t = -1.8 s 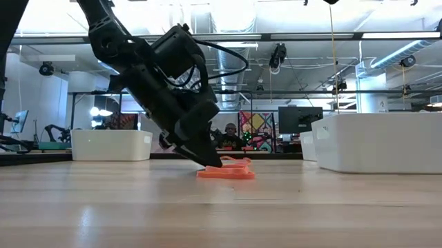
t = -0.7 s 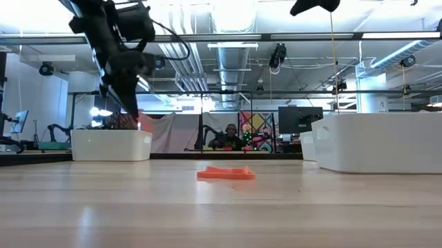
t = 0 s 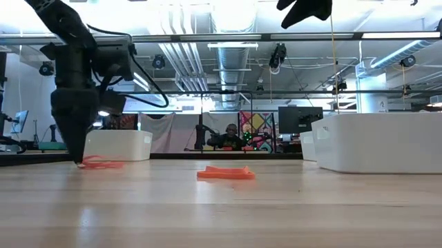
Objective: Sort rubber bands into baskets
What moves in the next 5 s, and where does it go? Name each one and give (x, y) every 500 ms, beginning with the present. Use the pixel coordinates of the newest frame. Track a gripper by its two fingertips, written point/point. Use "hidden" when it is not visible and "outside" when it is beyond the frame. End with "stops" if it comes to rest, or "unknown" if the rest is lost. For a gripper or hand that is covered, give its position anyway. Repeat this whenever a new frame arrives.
orange rubber band: (100, 162) (102, 162) (102, 164) (103, 164) (123, 147) (135, 121) hidden hidden hidden hidden hidden
orange rubber band: (101, 165) (101, 166) (100, 167) (102, 166) (119, 165) (147, 165) stops
robot's left gripper: (78, 163)/(78, 162) (80, 154)/(80, 153) (99, 151)/(94, 148) (98, 176)/(96, 176) (135, 138)/(135, 138) (143, 109)/(143, 109) (121, 142)/(122, 142) (123, 129)/(131, 128) (169, 40)/(172, 25) outside outside
robot's right gripper: (279, 12)/(283, 26) (279, 15)/(282, 28) (278, 17)/(282, 29) (279, 17)/(283, 30) (289, 17)/(292, 30) (302, 14)/(303, 28) (300, 10)/(304, 26) (302, 17)/(306, 32) outside/(380, 25) outside outside

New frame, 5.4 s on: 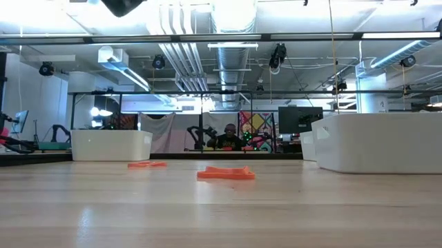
orange rubber band: hidden hidden (335, 128) (218, 147) (202, 162) (200, 167) (200, 167) (198, 167) (182, 122) (147, 103) hidden
orange rubber band: hidden hidden (340, 132) (228, 146) (222, 159) (224, 166) stops
robot's left gripper: outside outside outside outside (105, 35)/(101, 12) (186, 107)/(182, 102) (200, 164)/(197, 166) (188, 178)/(188, 179) (179, 117)/(179, 117) (136, 117)/(136, 117) (126, 145)/(127, 146)
robot's right gripper: outside outside (295, 125)/(295, 125) (230, 133)/(230, 134) (223, 132)/(234, 136) (230, 0)/(241, 20) outside outside/(272, 4) outside outside outside

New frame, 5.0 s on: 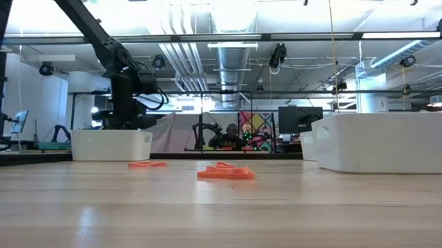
orange rubber band: (147, 165) (147, 165) (147, 165) (147, 165) (147, 164) (139, 147) (126, 123) hidden hidden hidden hidden
robot's left gripper: (126, 145)/(127, 146) (140, 122)/(147, 120) (146, 103)/(152, 95) (149, 155)/(158, 154) (146, 172)/(151, 174) (153, 132)/(153, 132) (130, 131)/(130, 131) (128, 147)/(131, 147) (139, 105)/(151, 101) (183, 100)/(195, 88) (210, 150)/(230, 144)

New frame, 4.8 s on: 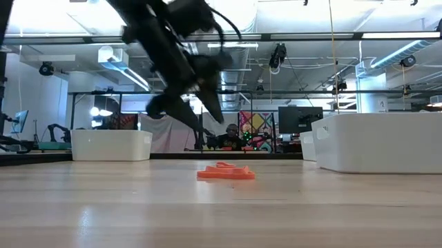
orange rubber band: (224, 166) (238, 162) (244, 165) (193, 149) (143, 132) hidden hidden hidden hidden hidden hidden
robot's left gripper: (205, 130)/(221, 121) (220, 169)/(241, 167) (246, 168)/(247, 168) (210, 113)/(210, 113) (139, 114)/(139, 114) (130, 140)/(131, 140) (132, 123)/(141, 123) (166, 70)/(170, 61) (204, 122)/(213, 113) (209, 173)/(215, 172) (203, 142)/(203, 142)
robot's right gripper: outside outside outside outside outside outside outside/(275, 0) outside outside outside outside

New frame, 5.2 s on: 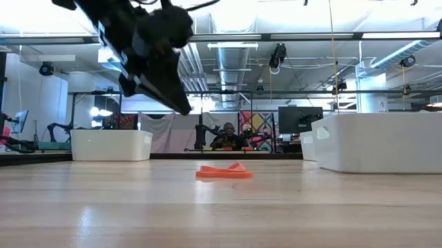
orange rubber band: (223, 169) (223, 169) (223, 169) (223, 169) (204, 148) (181, 121) (152, 127) (126, 161) (120, 164) (120, 164) (116, 156)
orange rubber band: (224, 174) (224, 174) (224, 174) (224, 174) (205, 153) (181, 126) (152, 131) (126, 165) (120, 168) stops
robot's left gripper: (189, 114)/(189, 114) (198, 128)/(203, 123) (201, 171)/(212, 168) (200, 171)/(207, 169) (214, 183)/(214, 183) (188, 124)/(188, 124) (145, 117)/(145, 117) (124, 158)/(125, 158) (114, 148)/(124, 151) (104, 164)/(111, 166) (105, 168)/(106, 168)

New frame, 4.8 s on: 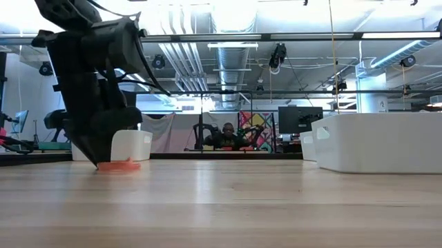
orange rubber band: (119, 164) (112, 144) (118, 119) (125, 121) hidden hidden hidden hidden hidden hidden hidden
robot's left gripper: (102, 170)/(105, 170) (107, 139)/(107, 139) (119, 100)/(119, 100) (117, 124)/(117, 124) (118, 137)/(120, 137) (119, 103)/(132, 104) (100, 135)/(119, 132) (114, 169)/(126, 169) (123, 176)/(124, 176) (141, 121)/(141, 121) (140, 143)/(145, 142)
robot's right gripper: outside outside outside (248, 15)/(248, 26) (261, 24)/(260, 33) (267, 1)/(268, 14) outside outside outside outside outside

